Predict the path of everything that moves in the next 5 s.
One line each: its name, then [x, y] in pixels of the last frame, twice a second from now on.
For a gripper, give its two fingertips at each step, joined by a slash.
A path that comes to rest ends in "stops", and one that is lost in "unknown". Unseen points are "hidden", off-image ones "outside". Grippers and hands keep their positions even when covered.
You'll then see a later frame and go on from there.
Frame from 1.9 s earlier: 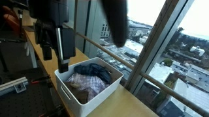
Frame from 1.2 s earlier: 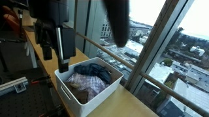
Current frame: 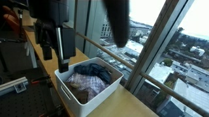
white plastic basket: [88, 86] [88, 86] [88, 86] [88, 86] [88, 86] [88, 86] [88, 86] [90, 89] [92, 92] stops
dark blue garment: [93, 72] [93, 72] [93, 72] [93, 72] [93, 72] [93, 72] [94, 73] [98, 78] [102, 82] [101, 79] [101, 66]
purple patterned garment: [88, 84] [88, 84] [88, 84] [88, 84] [88, 84] [88, 84] [88, 85] [88, 87] [90, 90] [92, 90] [96, 79]
brown plush toy: [79, 94] [79, 94] [79, 94] [79, 94] [79, 94] [79, 94] [79, 94] [81, 96] [84, 101] stops
off-white cloth: [83, 82] [83, 82] [83, 82] [83, 82] [83, 82] [83, 82] [83, 82] [85, 84] [87, 86] stops
gripper: [63, 71]/[49, 61] [63, 71]/[49, 61] [63, 71]/[49, 61] [77, 58]/[61, 52] [96, 49]/[82, 47] [103, 63]/[92, 59] [101, 83]/[93, 77] [101, 99]/[94, 92] [103, 102]/[99, 98] [102, 95]/[102, 95] [104, 69]/[104, 69]

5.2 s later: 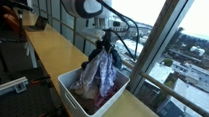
dark blue garment: [102, 59] [98, 24] [79, 7] [65, 4] [66, 8] [74, 15] [81, 21] [79, 35] [76, 49] [73, 63] [73, 64]
purple patterned garment: [98, 73] [95, 45] [81, 23] [68, 15] [69, 17] [76, 23] [83, 29] [81, 41] [78, 55] [75, 69] [74, 70]
gripper: [106, 56]/[106, 56] [101, 21]/[101, 21] outside outside [74, 2]/[74, 2] [88, 3]/[88, 3] [89, 9]/[89, 9] [86, 24]/[86, 24] [83, 38]/[83, 38] [84, 41]/[80, 41] [92, 36]/[84, 36]

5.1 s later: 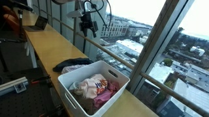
peach shirt with lettering: [93, 86] [93, 86] [93, 86] [93, 87] [94, 88] [94, 88] [94, 86] [95, 72] [95, 42] [87, 21] [74, 12]
pink garment: [106, 94] [106, 94] [106, 94] [106, 94] [106, 95] [107, 94] [106, 92] [107, 82] [109, 56] [101, 35] [88, 27]
light grey cloth: [80, 88] [80, 88] [80, 88] [80, 88] [80, 88] [80, 88] [81, 88] [87, 82] [91, 61] [85, 42] [72, 33]
gripper: [95, 37]/[87, 37] [105, 51]/[96, 49] [103, 72]/[95, 68] [99, 92]/[91, 85] [98, 102]/[90, 95] [98, 100]/[92, 95] [95, 96]/[94, 95] [99, 77]/[99, 77] [102, 47]/[102, 47] [93, 13]/[93, 13] [80, 11]/[80, 11]

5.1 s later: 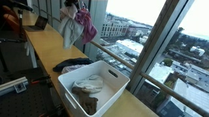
white plastic basket: [93, 92] [93, 92] [93, 92] [93, 92] [93, 92] [93, 92] [93, 92] [93, 92] [97, 89] stops
peach shirt with lettering: [73, 10] [70, 38] [72, 62] [72, 65] stops
pink garment: [86, 26] [82, 51] [86, 62] stops
light grey cloth: [70, 32] [65, 56] [62, 72] [61, 74] stops
brown plush toy: [86, 100] [86, 100] [86, 100] [86, 100] [86, 100] [86, 100] [87, 100] [88, 100] [93, 96] [93, 95] [93, 95]
off-white cloth: [89, 84] [89, 84] [89, 84] [89, 84] [89, 84] [89, 84] [89, 84] [90, 84] [93, 83] [94, 82] [94, 81]
gripper: [79, 15]/[79, 15] [75, 41]/[75, 41] [82, 44]/[77, 43] [94, 47]/[85, 46] [95, 76]/[85, 72] [79, 100]/[69, 94] [79, 105]/[69, 98] [83, 107]/[73, 101] [85, 103]/[79, 99] [85, 95]/[84, 95] [88, 72]/[88, 72]

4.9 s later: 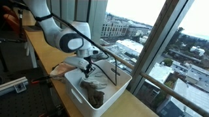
brown plush toy: [93, 95] [93, 95] [93, 95] [93, 95] [93, 96] [93, 97] [94, 97] [96, 92] [98, 82] [92, 58] [77, 46]
gripper: [87, 78]/[87, 78] [91, 56]/[90, 56] [100, 64]/[93, 63] [103, 86]/[93, 82] [100, 102]/[90, 95] [97, 105]/[90, 98] [95, 102]/[92, 100] [95, 100]/[95, 100] [99, 85]/[99, 85] [98, 57]/[98, 57] [76, 44]/[76, 44]

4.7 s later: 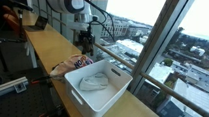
brown plush toy: [85, 46] [70, 46] [69, 54] [69, 58] stops
off-white cloth: [94, 82] [94, 82] [94, 82] [94, 82] [94, 82] [94, 82] [93, 83] [94, 84] [98, 76] [104, 64] [91, 45]
gripper: [88, 47]/[88, 47] [72, 47]/[72, 47] [78, 50]/[74, 49] [98, 54]/[88, 51] [107, 75]/[96, 70] [104, 85]/[94, 79] [100, 92]/[91, 85] [96, 93]/[92, 90] [97, 84]/[97, 84] [106, 59]/[106, 59] [96, 32]/[96, 32]

